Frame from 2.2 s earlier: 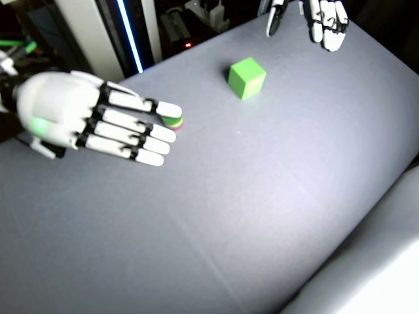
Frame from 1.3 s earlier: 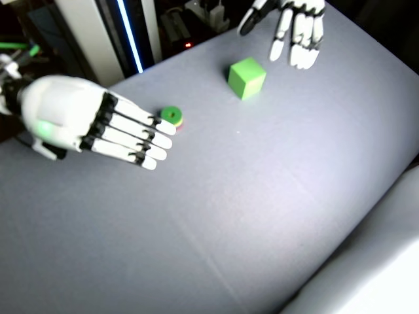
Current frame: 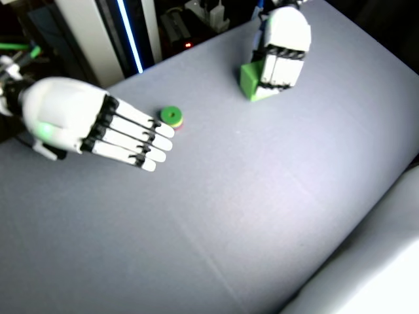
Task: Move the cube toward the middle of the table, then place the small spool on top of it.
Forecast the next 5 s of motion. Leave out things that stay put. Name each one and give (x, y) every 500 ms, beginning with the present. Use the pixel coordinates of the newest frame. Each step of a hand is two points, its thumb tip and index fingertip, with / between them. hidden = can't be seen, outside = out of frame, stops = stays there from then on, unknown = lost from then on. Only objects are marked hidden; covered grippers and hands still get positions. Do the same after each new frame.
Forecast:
green cube: (258, 80) (267, 108) (252, 130) (253, 134) stops
left robot hand: (139, 113)/(174, 133) (137, 116)/(172, 136) (134, 118)/(154, 130) (136, 118)/(155, 130) (141, 113)/(168, 125) (153, 101)/(192, 103) (156, 102)/(197, 96) (159, 110)/(198, 108) (161, 113)/(197, 114) (162, 114)/(195, 118) (162, 114)/(186, 118)
right robot hand: (249, 66)/(259, 94) (259, 89)/(269, 122) (247, 112)/(251, 149) (242, 117)/(257, 157) (249, 92)/(279, 128) (266, 31)/(311, 57) (277, 4)/(332, 19) (278, 0)/(334, 13) (278, 1)/(335, 14) stops

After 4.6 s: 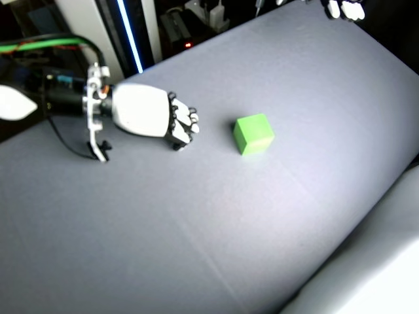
left robot hand: (162, 114)/(195, 118) (162, 114)/(184, 118) (160, 114)/(181, 118) (157, 108)/(186, 107) (155, 105)/(187, 101) (156, 106)/(183, 105) (156, 107)/(179, 108) (174, 109)/(197, 111) (195, 111)/(219, 113) (211, 117)/(237, 115) (225, 124)/(254, 117)
right robot hand: (279, 4)/(335, 17) (280, 4)/(335, 17) (279, 3)/(335, 17) (278, 4)/(333, 18) (277, 5)/(332, 20) (277, 5)/(329, 21) (276, 6)/(327, 23) (276, 6)/(326, 24) (275, 6)/(326, 25) stops

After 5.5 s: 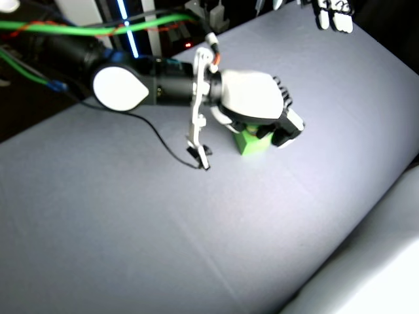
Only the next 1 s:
left robot hand: (239, 130)/(271, 118) (237, 134)/(291, 109) (215, 116)/(280, 93)

